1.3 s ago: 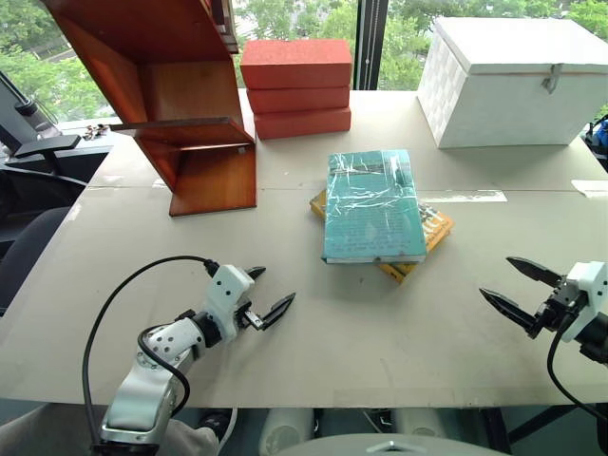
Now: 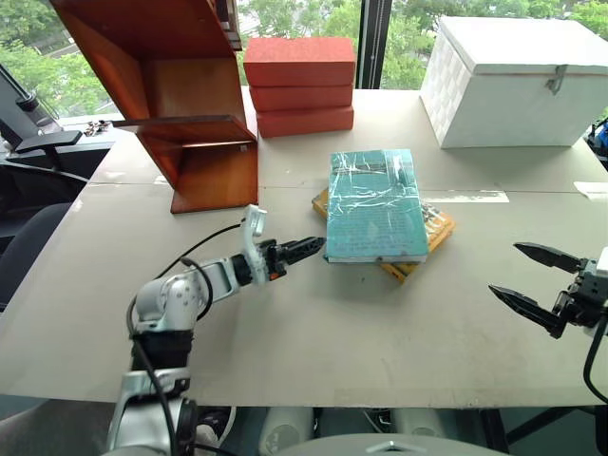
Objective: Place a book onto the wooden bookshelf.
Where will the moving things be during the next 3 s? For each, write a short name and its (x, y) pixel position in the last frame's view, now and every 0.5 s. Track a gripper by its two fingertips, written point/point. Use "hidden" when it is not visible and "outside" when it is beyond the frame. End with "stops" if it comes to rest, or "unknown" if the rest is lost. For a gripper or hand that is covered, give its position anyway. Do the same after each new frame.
teal plastic-wrapped book: (374, 204) (376, 160) (377, 105) (379, 50) (258, 86) (211, 99) (202, 102)
left gripper: (326, 239)/(320, 248) (333, 180)/(328, 190) (332, 119)/(328, 132) (331, 59)/(329, 74) (220, 84)/(221, 99) (170, 92)/(172, 106) (156, 94)/(158, 109)
right gripper: (513, 244)/(488, 286) (522, 213)/(499, 255) (530, 178)/(511, 219) (539, 143)/(523, 183) (506, 136)/(503, 172) (499, 135)/(496, 171) (498, 138)/(495, 171)

